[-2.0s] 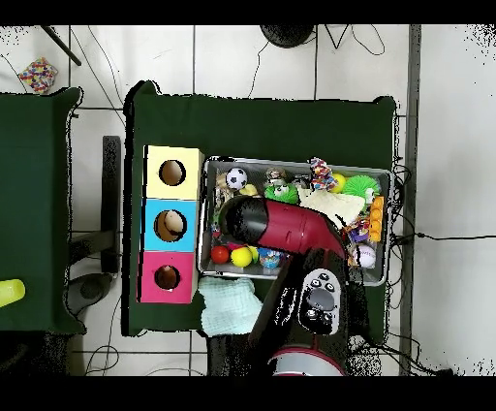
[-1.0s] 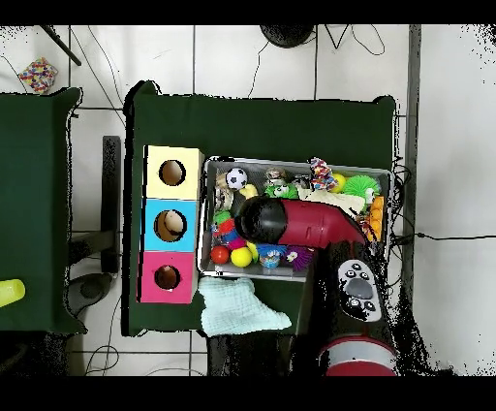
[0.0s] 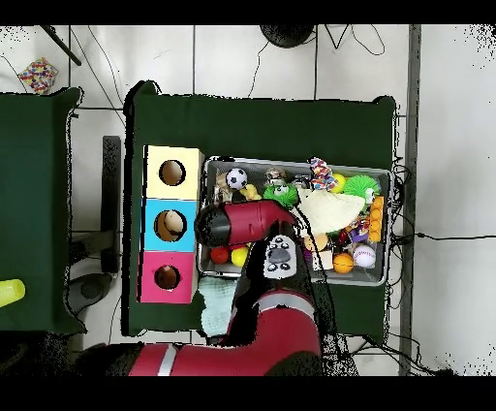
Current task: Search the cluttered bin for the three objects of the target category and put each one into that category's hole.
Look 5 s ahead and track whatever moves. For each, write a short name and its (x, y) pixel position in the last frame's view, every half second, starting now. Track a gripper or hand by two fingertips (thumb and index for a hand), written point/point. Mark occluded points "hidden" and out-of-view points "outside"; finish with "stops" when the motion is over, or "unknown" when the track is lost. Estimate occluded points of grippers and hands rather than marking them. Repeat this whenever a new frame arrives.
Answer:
human hand: outside outside outside outside outside (6, 100)/(4, 125) (14, 68)/(2, 75) outside outside outside outside
gripper: (237, 213)/(246, 223) (242, 202)/(252, 211) (247, 192)/(257, 203) (237, 188)/(248, 200) (236, 170)/(246, 181) (240, 181)/(250, 192) (254, 185)/(264, 195) (259, 181)/(269, 190) (259, 180)/(268, 190) (260, 183)/(267, 189) (264, 184)/(264, 184)

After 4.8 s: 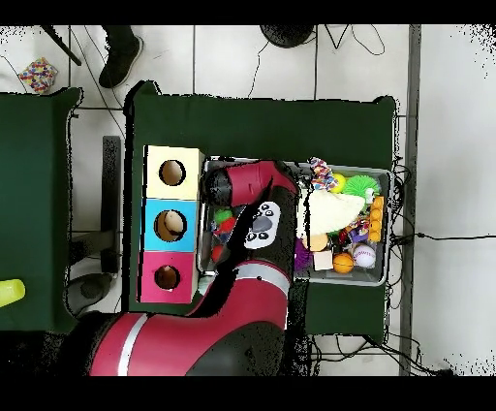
yellow-green plastic cup: (8, 292) (8, 292) (8, 292) (8, 292) (8, 293) (8, 297) (18, 307) hidden hidden hidden hidden
human hand: outside outside outside outside (14, 188)/(2, 186) outside (33, 299)/(27, 313) outside outside outside outside
gripper: (264, 184)/(264, 184) (263, 184)/(263, 184) (262, 185)/(262, 185) (258, 183)/(258, 183) (255, 173)/(255, 173) (251, 169)/(251, 169) (236, 180)/(236, 180) (218, 200)/(218, 200) (210, 215)/(210, 215) (201, 227)/(201, 227) (175, 246)/(175, 246)

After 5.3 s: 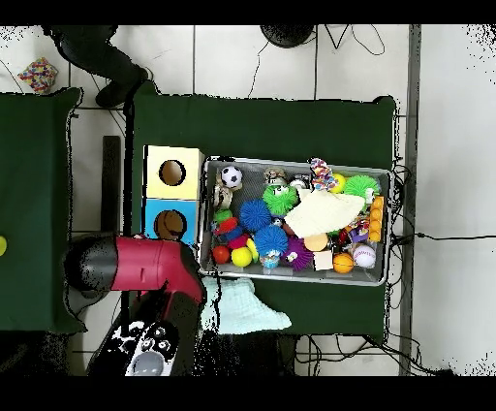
small yellow toy: hidden hidden hidden (171, 251) (175, 253) (181, 260) hidden (180, 291) (176, 289) (172, 286) (160, 283)
yellow-green plastic cup: (1, 246) (2, 213) (2, 205) hidden hidden hidden hidden hidden hidden hidden hidden
gripper: (160, 256)/(160, 256) (151, 263)/(151, 263) (164, 258)/(164, 258) (171, 254)/(171, 254) (174, 255)/(174, 255) (182, 271)/(182, 271) (185, 292)/(185, 292) (179, 294)/(179, 294) (177, 292)/(177, 292) (172, 289)/(172, 289) (159, 286)/(159, 286)

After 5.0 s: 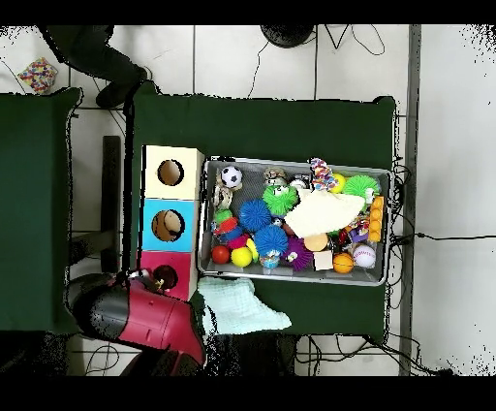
small yellow toy: (160, 283) (157, 283) (161, 281) (164, 280) (170, 280) (175, 279) (176, 279) (176, 279) (176, 279) (176, 279) hidden
gripper: (159, 286)/(159, 286) (156, 285)/(156, 285) (160, 284)/(160, 284) (164, 283)/(164, 283) (174, 284)/(174, 284) (181, 283)/(181, 283) (180, 283)/(180, 283) (180, 283)/(180, 283) (179, 283)/(179, 283) (176, 275)/(180, 282) (174, 272)/(180, 284)

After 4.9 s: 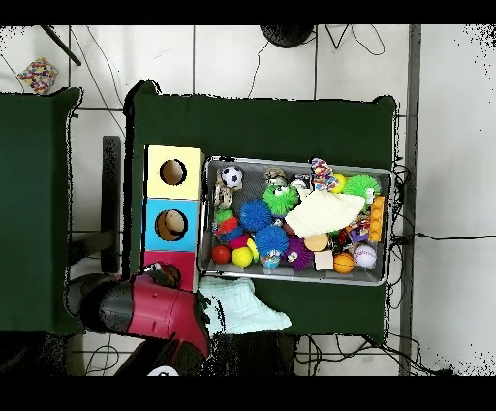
gripper: (174, 272)/(180, 284) (174, 272)/(180, 285) (173, 273)/(178, 286) (171, 266)/(177, 281) (170, 244)/(176, 260) (208, 201)/(215, 217) (253, 170)/(261, 185) (245, 176)/(255, 187) (241, 174)/(251, 184) (260, 174)/(271, 183) (267, 174)/(278, 183)

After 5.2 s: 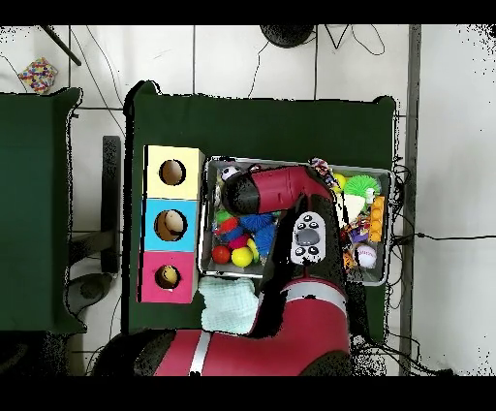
gripper: (269, 174)/(280, 182) (271, 175)/(283, 183) (273, 171)/(285, 179) (274, 171)/(286, 179) (295, 173)/(307, 183) (313, 164)/(325, 176) (311, 176)/(324, 186) (308, 194)/(320, 203) (321, 216)/(333, 224) (331, 227)/(343, 235) (321, 225)/(333, 233)

